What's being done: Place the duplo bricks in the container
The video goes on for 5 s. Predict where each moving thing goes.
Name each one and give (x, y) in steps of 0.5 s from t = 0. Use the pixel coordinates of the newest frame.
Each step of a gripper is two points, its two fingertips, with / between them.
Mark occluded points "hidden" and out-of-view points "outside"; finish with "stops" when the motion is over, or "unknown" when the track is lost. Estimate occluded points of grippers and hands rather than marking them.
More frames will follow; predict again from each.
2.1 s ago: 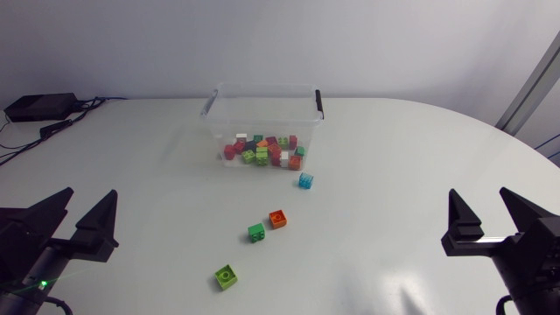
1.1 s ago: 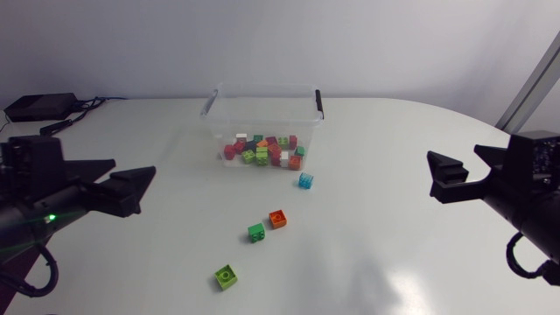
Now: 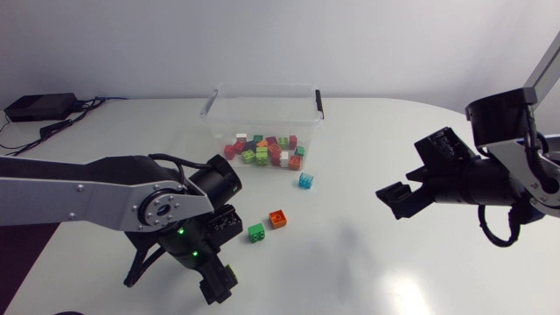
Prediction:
lime green duplo brick: (226, 277) (224, 275) (221, 273) (220, 187) (221, 128) (229, 96) (240, 113) (244, 150) stops
translucent blue duplo brick: (305, 181) (305, 181) (305, 181) (305, 181) (305, 181) (309, 154) (303, 114) (289, 85) (284, 107) (290, 148) (290, 151)
robot's left gripper: (206, 259)/(224, 293) (220, 268)/(230, 288) (217, 270)/(222, 282) (217, 190)/(225, 199) (218, 126)/(227, 132) (228, 87)/(238, 89) (231, 91)/(245, 93) (193, 54)/(227, 62) (204, 134)/(228, 160) (238, 197)/(252, 233) (248, 215)/(257, 246)
robot's right gripper: (373, 199)/(405, 181) (352, 198)/(379, 180) (314, 205)/(333, 186) (300, 193)/(314, 177) (303, 191)/(309, 184) (312, 161)/(317, 155) (299, 122)/(306, 117) (284, 101)/(291, 97) (274, 98)/(281, 95) (285, 87)/(312, 74) (323, 145)/(351, 128)

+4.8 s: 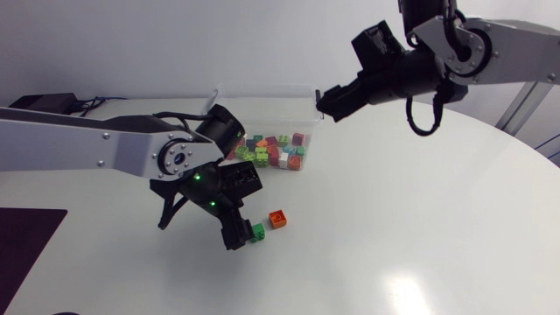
green duplo brick: (256, 233) (256, 233) (253, 212) (224, 153) (203, 100) (202, 70) (224, 57) (250, 103) (257, 133) stops
orange duplo brick: (277, 219) (277, 219) (277, 219) (277, 219) (279, 217) (283, 213) (300, 180) (316, 122) (300, 83) (270, 111) (253, 139)
robot's left gripper: (241, 210)/(252, 243) (249, 226)/(256, 249) (248, 224)/(251, 232) (221, 164)/(226, 171) (202, 107)/(209, 111) (195, 63)/(203, 66) (230, 69)/(237, 71) (240, 83)/(262, 88) (201, 73)/(233, 81) (173, 89)/(207, 101) (106, 96)/(148, 112)
robot's right gripper: (314, 113)/(342, 98) (329, 173)/(356, 154) (301, 225)/(324, 200) (279, 226)/(303, 206) (268, 224)/(292, 208) (276, 222)/(286, 215) (291, 179)/(302, 174) (309, 131)/(321, 127) (289, 70)/(302, 68) (263, 86)/(275, 82) (264, 81)/(297, 69)

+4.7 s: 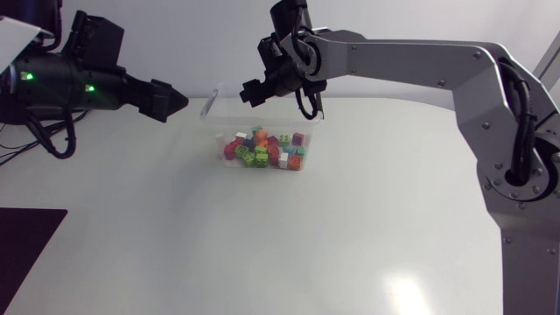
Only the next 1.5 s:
orange duplo brick: (260, 136) (249, 140) (241, 143) (241, 143)
robot's left gripper: (155, 95)/(191, 108) (82, 105)/(130, 124) (37, 134)/(94, 156) (18, 149)/(82, 169)
robot's right gripper: (250, 99)/(274, 90) (295, 58)/(335, 44) (400, 91)/(454, 75) (471, 148)/(539, 134)

